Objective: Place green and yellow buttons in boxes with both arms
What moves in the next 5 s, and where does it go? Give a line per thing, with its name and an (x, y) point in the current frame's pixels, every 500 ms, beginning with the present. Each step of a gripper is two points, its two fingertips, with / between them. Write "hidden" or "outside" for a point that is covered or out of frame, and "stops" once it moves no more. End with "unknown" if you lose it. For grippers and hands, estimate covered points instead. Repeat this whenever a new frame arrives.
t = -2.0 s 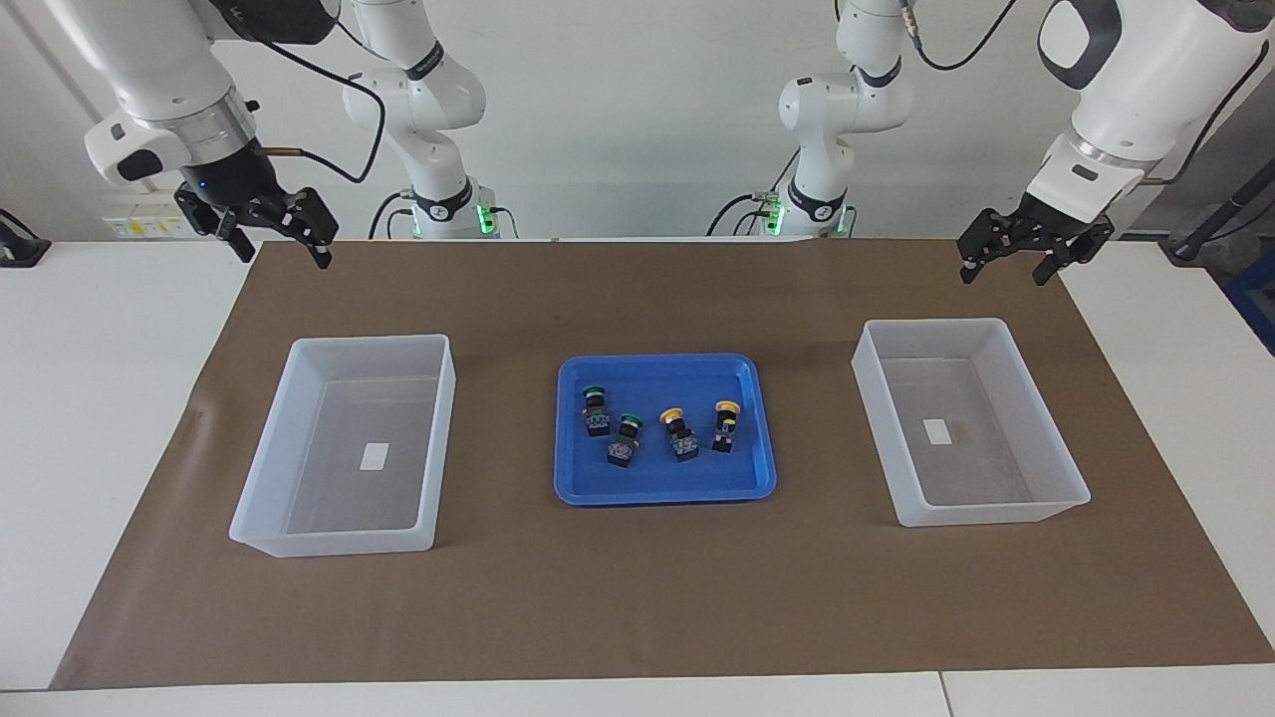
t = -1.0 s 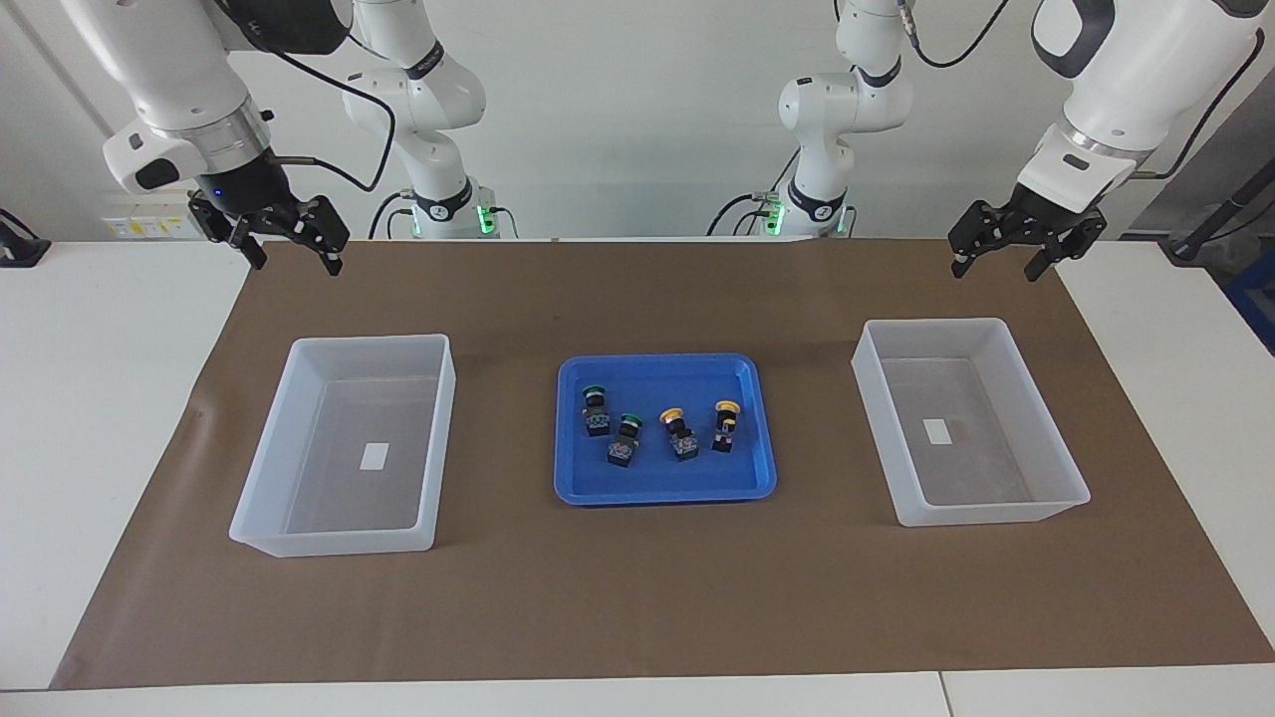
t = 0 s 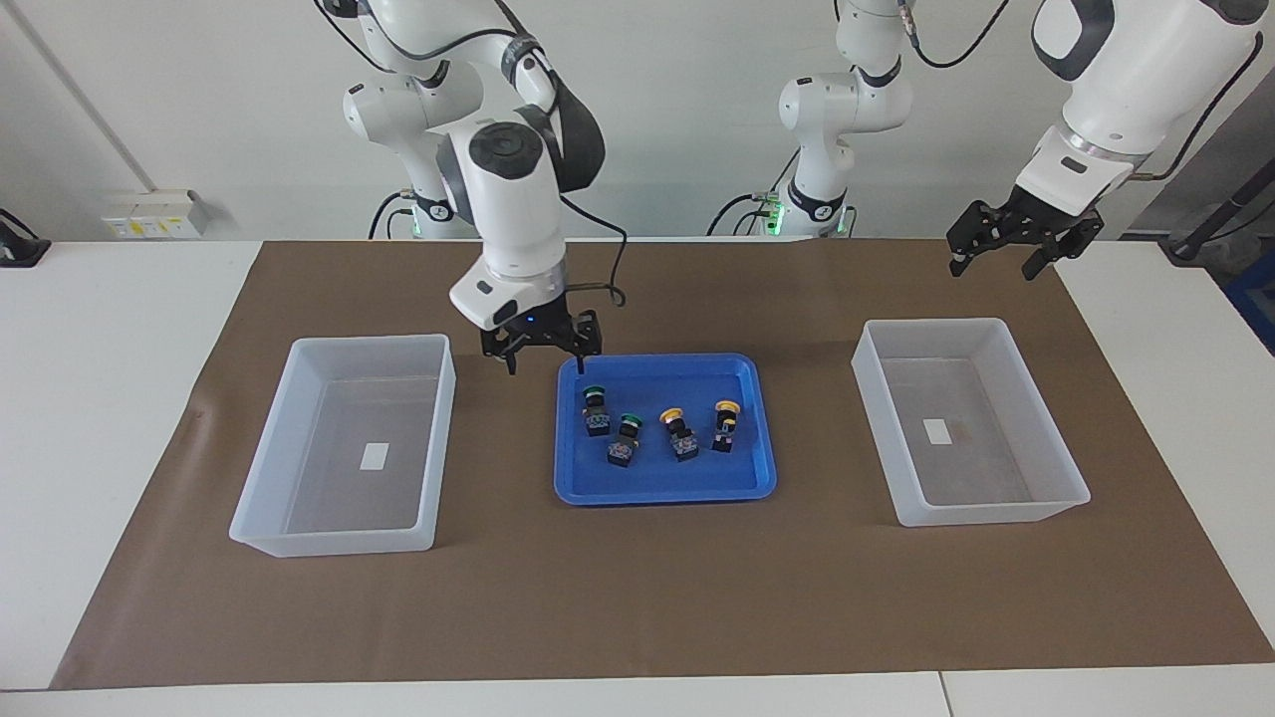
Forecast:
green push button: (596, 410) (596, 410) (596, 410) (596, 410) (597, 410) (585, 399) (475, 388) (347, 425) (356, 450) stops
robot's left gripper: (959, 270)/(1027, 273) (958, 270)/(1026, 272) (957, 270)/(1024, 272) (957, 269)/(1024, 271) (957, 269)/(1025, 271) (955, 278)/(1023, 280) (920, 300)/(989, 305) (826, 343)/(890, 349) (764, 390)/(822, 395) (715, 416)/(770, 423) (709, 424)/(761, 431)
robot's right gripper: (518, 372)/(581, 371) (565, 392)/(615, 388) (573, 395)/(618, 390) (577, 401)/(618, 396) (583, 403)/(618, 398) (593, 392)/(612, 392) (456, 371)/(478, 372) (340, 416)/(361, 416) (347, 440)/(371, 441) (320, 427)/(380, 430) (285, 359)/(352, 364)

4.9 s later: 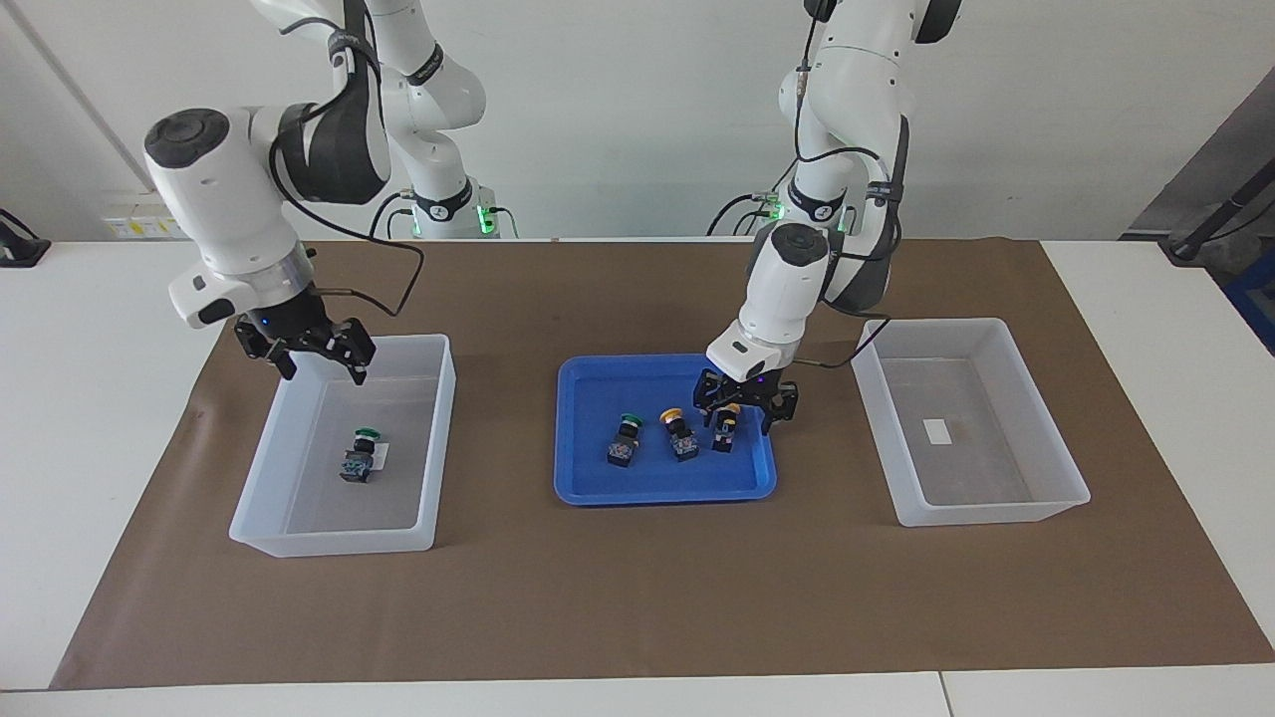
green push button: (624, 440) (624, 440) (624, 440) (624, 440) (624, 440) (624, 440) (624, 440) (624, 440) (624, 440) (617, 435) (542, 420)
yellow push button: (725, 426) (726, 426) (735, 424) (806, 420) (913, 417) (997, 418) (997, 427) (991, 436) (986, 447) (974, 455) (972, 456)
robot's left gripper: (709, 424)/(762, 431) (714, 427)/(733, 430) (725, 425)/(744, 427) (832, 416)/(852, 415) (949, 418)/(968, 414) (1009, 423)/(1029, 420) (997, 426)/(1017, 424) (979, 446)/(999, 444) (966, 445)/(1015, 439) (982, 431)/(1041, 426) (946, 394)/(1009, 392)
robot's right gripper: (291, 369)/(356, 374) (262, 303)/(334, 308) (295, 294)/(368, 297) (404, 350)/(474, 353) (531, 413)/(593, 414) (585, 420)/(641, 421) (591, 426)/(644, 426) (595, 435)/(647, 434) (601, 437)/(635, 437) (597, 418)/(617, 420) (431, 369)/(455, 369)

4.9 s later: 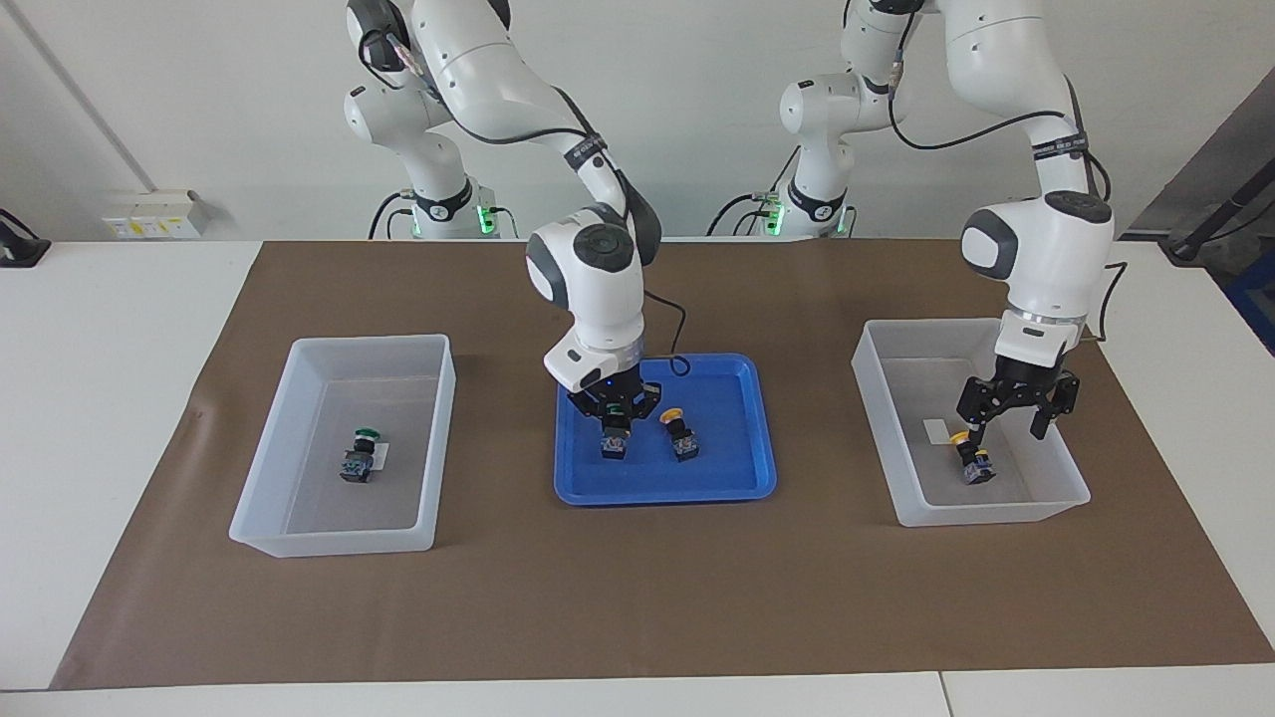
green push button: (616, 432) (370, 393) (326, 403) (343, 417) (360, 432) (414, 438) stops
yellow push button: (679, 434) (679, 434) (679, 434) (679, 434) (679, 434) (681, 434) (761, 426) (904, 420) (956, 428) (956, 430) (949, 438)
robot's left gripper: (972, 396)/(1035, 395) (819, 401)/(878, 396) (723, 429)/(777, 420) (679, 447)/(730, 437) (666, 450)/(716, 441) (670, 444)/(694, 439) (772, 429)/(797, 423) (902, 426)/(930, 422) (960, 432)/(988, 431) (942, 431)/(970, 430) (930, 451)/(957, 451)
robot's right gripper: (479, 373)/(502, 375) (360, 381)/(385, 380) (314, 398)/(338, 396) (334, 408)/(356, 406) (354, 421)/(375, 421) (339, 421)/(392, 421) (309, 383)/(372, 389) (264, 286)/(333, 295) (237, 224)/(310, 232) stops

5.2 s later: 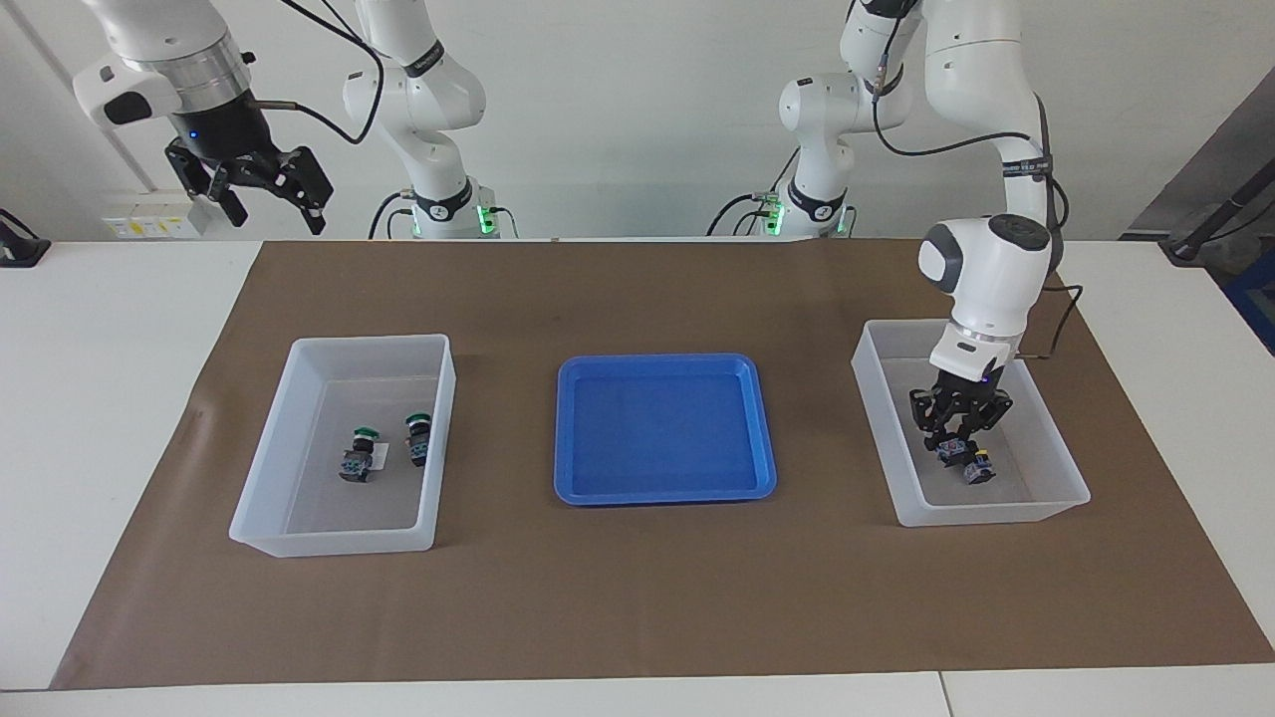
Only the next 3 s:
robot's left gripper: (927, 457)/(954, 457) (919, 452)/(974, 452) (934, 391)/(995, 391) (910, 308)/(977, 309) (917, 285)/(987, 286) (922, 276)/(991, 278) (924, 271)/(993, 274)

